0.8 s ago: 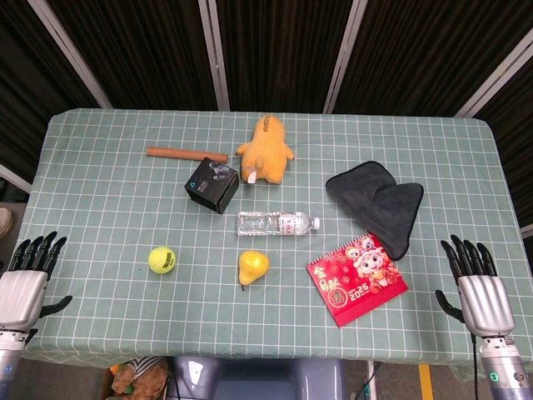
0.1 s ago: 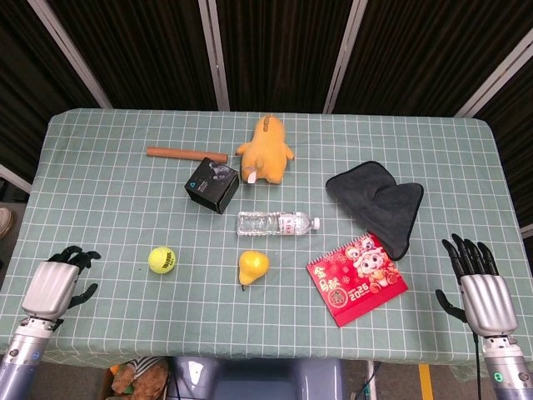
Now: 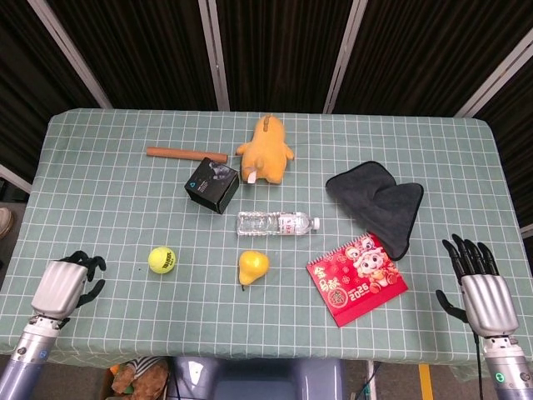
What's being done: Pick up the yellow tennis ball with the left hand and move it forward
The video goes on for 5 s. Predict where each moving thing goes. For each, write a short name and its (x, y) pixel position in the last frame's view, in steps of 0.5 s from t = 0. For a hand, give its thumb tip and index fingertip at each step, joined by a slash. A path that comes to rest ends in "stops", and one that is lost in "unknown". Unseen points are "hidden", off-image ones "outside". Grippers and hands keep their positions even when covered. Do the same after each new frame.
yellow tennis ball: (162, 260) (162, 260) (165, 259) (170, 247) (177, 233) (183, 222) (186, 211) (192, 202) (196, 198) (198, 197) hidden
left hand: (103, 280)/(104, 269) (134, 288)/(134, 281) (156, 290)/(158, 283) (163, 281)/(168, 270) (165, 268)/(173, 255) (169, 257)/(177, 241) (179, 248)/(189, 229) (190, 241)/(201, 223) (194, 235)/(205, 213) (194, 229)/(204, 204) (191, 227)/(202, 202)
right hand: (438, 290)/(443, 240) (446, 291)/(454, 239) (453, 292)/(463, 240) (456, 292)/(467, 240) (457, 290)/(468, 237) (457, 287)/(469, 235) (455, 289)/(466, 237) (457, 289)/(469, 237) (459, 288)/(472, 236) stops

